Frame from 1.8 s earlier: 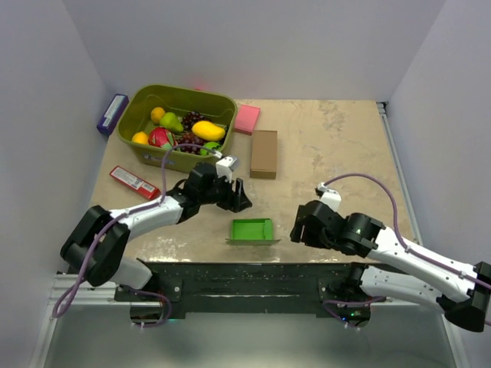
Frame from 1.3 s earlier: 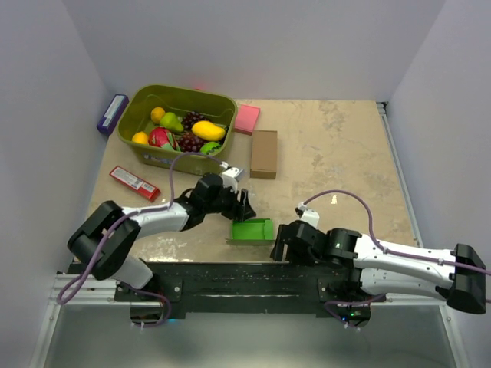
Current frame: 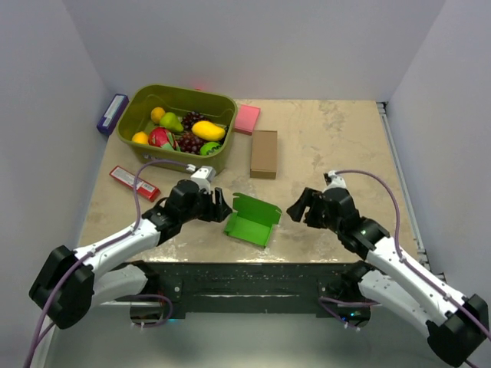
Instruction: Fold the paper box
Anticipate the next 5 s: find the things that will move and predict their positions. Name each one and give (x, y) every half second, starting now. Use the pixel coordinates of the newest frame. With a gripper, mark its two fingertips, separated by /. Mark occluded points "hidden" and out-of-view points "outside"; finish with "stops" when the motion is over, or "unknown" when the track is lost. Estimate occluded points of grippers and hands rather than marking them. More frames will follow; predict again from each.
green paper box: (252, 220) (252, 220) (252, 220) (251, 220) (251, 219) (253, 218) (254, 217) (256, 217) (259, 219) (263, 222) (267, 222)
robot's left gripper: (217, 207)/(231, 210) (217, 212)/(228, 214) (220, 218)/(229, 219) (225, 221)/(231, 222) (230, 223)/(233, 223) (234, 218)/(236, 219) (235, 217)/(236, 217) (234, 218)/(235, 218) (238, 219)/(239, 220) (245, 223)/(246, 223) (247, 219)/(248, 219)
robot's right gripper: (288, 210)/(304, 214) (274, 238)/(287, 242) (265, 234)/(278, 239) (264, 233)/(271, 236) (264, 233)/(267, 234) (264, 233)/(268, 234) (264, 232)/(268, 233) (262, 231)/(270, 233) (266, 226)/(286, 231) (277, 215)/(292, 215) (282, 216)/(285, 216)

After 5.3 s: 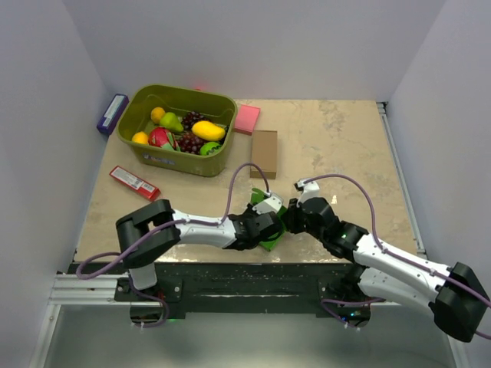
green paper box: (268, 220) (270, 219) (270, 217) (269, 217) (266, 213) (262, 208) (244, 208) (239, 216) (244, 218) (249, 218) (251, 219)
robot's left gripper: (246, 217)/(247, 218) (247, 219)/(248, 219) (246, 221)/(247, 222) (244, 222)/(249, 225) (243, 223)/(255, 231) (229, 218)/(248, 228) (209, 185)/(226, 193) (221, 191)/(230, 197) (229, 199)/(230, 200) (235, 203)/(235, 203) (235, 207)/(235, 207)
robot's right gripper: (282, 217)/(284, 216) (285, 221)/(286, 220) (283, 220)/(285, 220) (283, 221)/(284, 220) (282, 220)/(283, 220) (277, 210)/(278, 210) (262, 206)/(262, 205) (258, 211)/(258, 210) (261, 211)/(261, 211) (267, 209)/(268, 209) (266, 208)/(278, 203)

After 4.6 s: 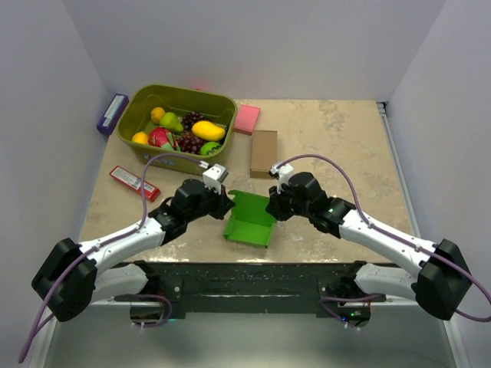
green paper box: (250, 219) (251, 220) (250, 220) (250, 218) (251, 218) (256, 213) (257, 216) (258, 219) (255, 204) (254, 206) (252, 209)
robot's left gripper: (235, 203)/(235, 203) (235, 207)/(235, 207) (231, 209)/(231, 209) (234, 208)/(234, 208) (239, 204)/(239, 204) (246, 197)/(246, 197) (246, 201)/(246, 201) (241, 205)/(253, 210) (221, 211)/(237, 218) (211, 203)/(226, 206) (222, 202)/(233, 205)
robot's right gripper: (267, 208)/(270, 207) (265, 208)/(278, 203) (270, 207)/(271, 206) (269, 209)/(269, 209) (272, 211)/(272, 211) (278, 207)/(278, 207) (276, 213)/(277, 213) (279, 214)/(279, 214) (278, 211)/(278, 211) (277, 212)/(277, 212) (274, 216)/(274, 216)

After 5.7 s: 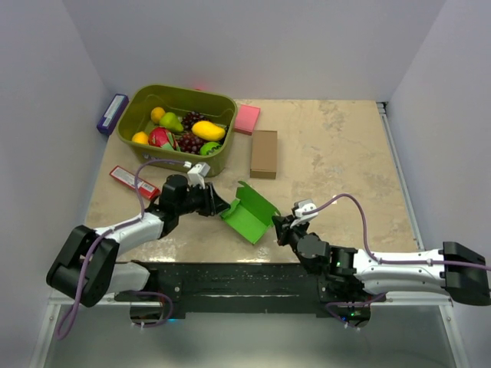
green paper box: (250, 213) (252, 216) (255, 218) (257, 221) (260, 221) (263, 219) (264, 218) (263, 217) (262, 218) (266, 220) (266, 220)
robot's left gripper: (225, 205)/(229, 205) (229, 211)/(232, 211) (236, 219)/(237, 220) (239, 217)/(240, 218) (239, 215)/(240, 216) (242, 215)/(243, 215) (244, 216)/(245, 217) (244, 218)/(245, 219) (243, 219)/(244, 220) (245, 223)/(246, 223) (245, 226)/(249, 228)
robot's right gripper: (273, 217)/(273, 216) (272, 219)/(272, 219) (273, 221)/(273, 221) (275, 219)/(276, 219) (277, 219)/(277, 219) (280, 219)/(280, 219) (283, 221)/(283, 221) (282, 214)/(282, 214) (280, 214)/(280, 214) (285, 216)/(285, 216) (286, 216)/(286, 216)

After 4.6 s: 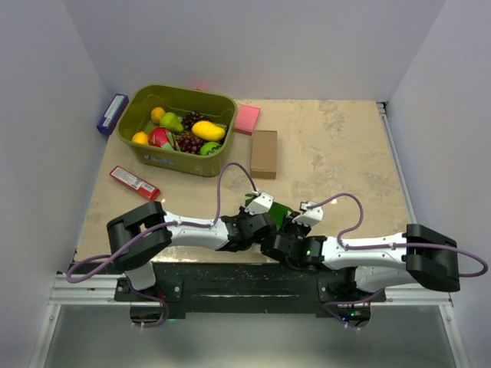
green paper box: (266, 220) (266, 221) (267, 221) (268, 221) (269, 218) (269, 212) (268, 207) (262, 214) (256, 220) (252, 224) (251, 220)
robot's left gripper: (246, 223)/(247, 224) (245, 226)/(250, 229) (245, 225)/(252, 229) (244, 225)/(250, 228) (242, 224)/(252, 229) (237, 218)/(254, 224) (232, 209)/(248, 214) (223, 190)/(238, 194) (235, 196)/(245, 204) (244, 203)/(247, 205) (247, 203)/(247, 203)
robot's right gripper: (286, 216)/(286, 216) (286, 216)/(286, 216) (286, 217)/(287, 217) (286, 217)/(286, 217) (287, 217)/(287, 217) (287, 218)/(287, 218) (285, 219)/(285, 219) (280, 222)/(280, 222) (276, 226)/(276, 226) (276, 228)/(277, 227) (276, 222)/(277, 222)

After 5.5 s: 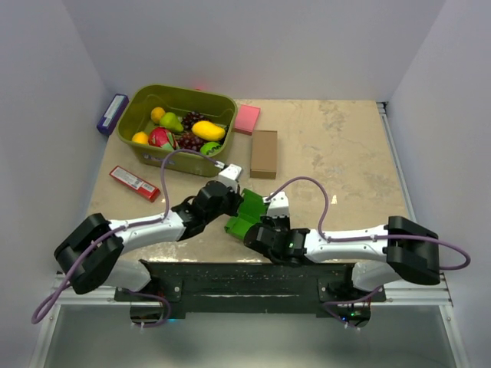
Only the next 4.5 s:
green paper box: (250, 217) (251, 218) (251, 220) (258, 216) (262, 216) (264, 218) (267, 217) (267, 215) (263, 211) (263, 207)
robot's right gripper: (274, 215)/(274, 215) (275, 205)/(275, 205) (272, 207)/(276, 208) (263, 205)/(284, 211) (260, 185)/(278, 195) (254, 187)/(269, 200) (260, 194)/(270, 203) (274, 186)/(292, 189) (272, 195)/(291, 193) (276, 196)/(280, 195)

